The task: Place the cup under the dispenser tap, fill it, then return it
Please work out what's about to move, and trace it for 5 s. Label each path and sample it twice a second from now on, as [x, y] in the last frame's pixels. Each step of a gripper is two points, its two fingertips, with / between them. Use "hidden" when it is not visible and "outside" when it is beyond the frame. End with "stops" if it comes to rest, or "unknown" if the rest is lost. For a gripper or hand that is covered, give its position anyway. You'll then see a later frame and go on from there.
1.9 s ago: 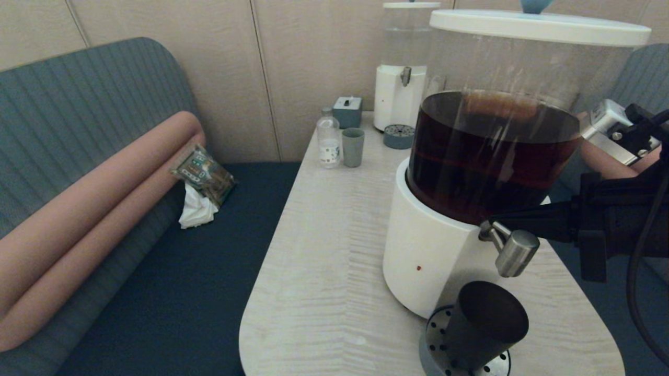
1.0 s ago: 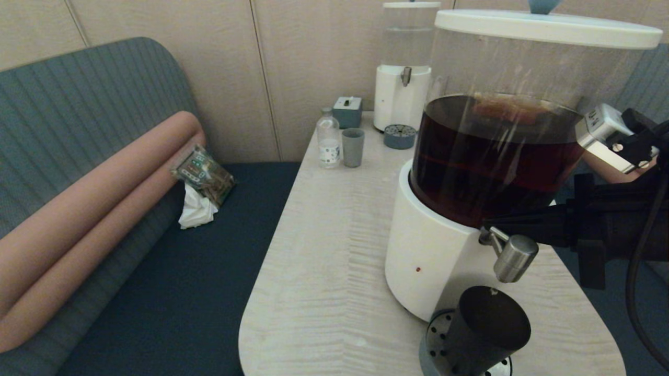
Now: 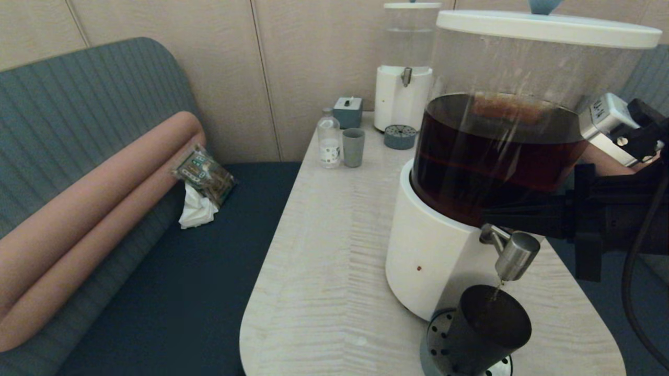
robot's right gripper: [491, 216]/[492, 215] [489, 219]/[489, 217] [489, 219]/[489, 217] [499, 208]/[499, 207] [524, 201]/[525, 200] [588, 194]/[589, 193] outside [655, 91]/[656, 91] outside stops

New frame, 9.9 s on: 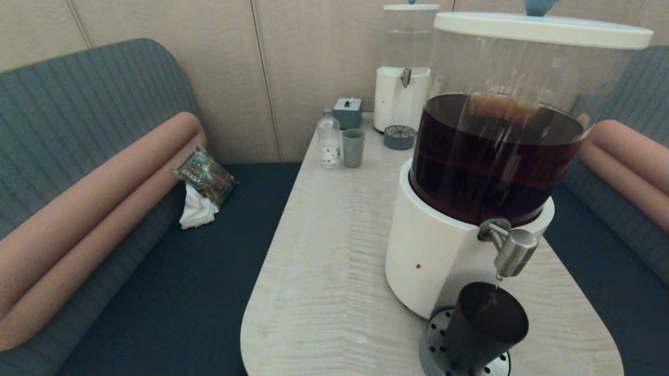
robot's left gripper: outside outside outside [23, 280]/[23, 282] [122, 221]/[122, 223] [301, 176]/[302, 177] [402, 202]/[403, 204] [443, 229]/[444, 230] [465, 246]/[466, 247] [481, 242]/[482, 243] [499, 240]/[500, 241]

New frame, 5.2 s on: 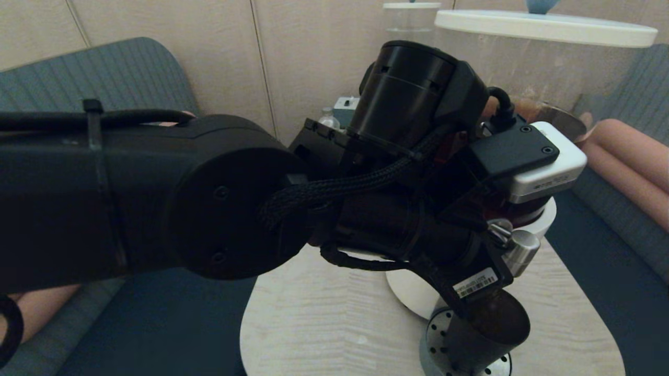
robot's left gripper: [500, 240]/[501, 242] [505, 231]/[506, 233] [516, 215]/[517, 216] [504, 209]/[505, 210] [419, 149]/[421, 150] [231, 266]/[231, 267] [252, 268]/[253, 270] [317, 289]/[317, 291] [332, 294]/[343, 330] [360, 288]/[380, 352] [406, 281]/[436, 351]

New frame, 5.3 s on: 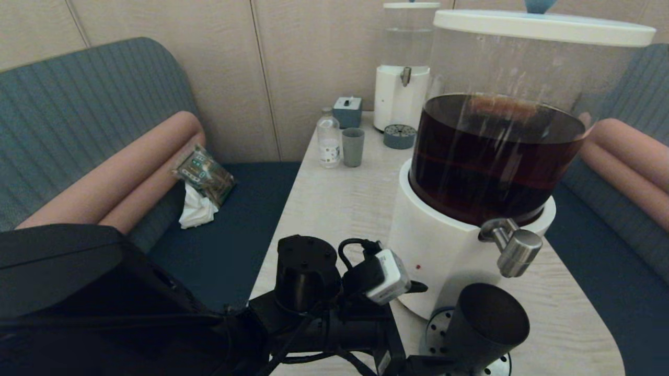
robot's left gripper: [424, 284]/[457, 353] [430, 287]/[464, 356] [440, 289]/[476, 358] [450, 293]/[486, 364] [462, 307]/outside [471, 310]/outside [473, 304]/outside [473, 304]/outside [475, 313]/[505, 369] [478, 319]/[501, 361] [470, 321]/[494, 366]

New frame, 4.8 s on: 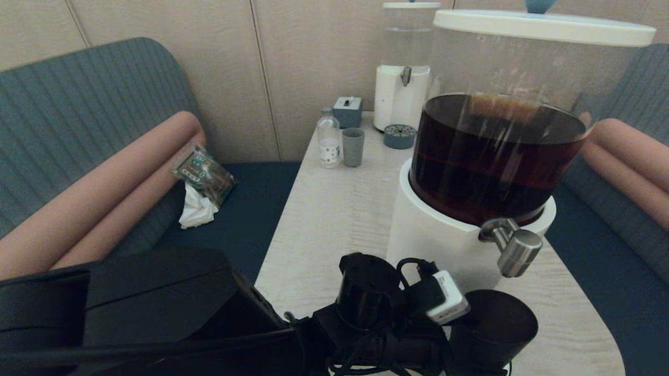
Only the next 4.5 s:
black cup: [492, 334] [458, 329] [378, 294] [348, 255] [325, 216] [313, 198] [313, 205] [313, 212] stops
robot's left gripper: [475, 317]/[499, 361] [445, 317]/[470, 362] [373, 287]/[396, 323] [309, 225]/[332, 245] [310, 197]/[330, 209] [310, 196]/[328, 206] [309, 214]/[326, 223] [310, 216]/[326, 225] [310, 214]/[327, 223] [307, 211]/[332, 224]

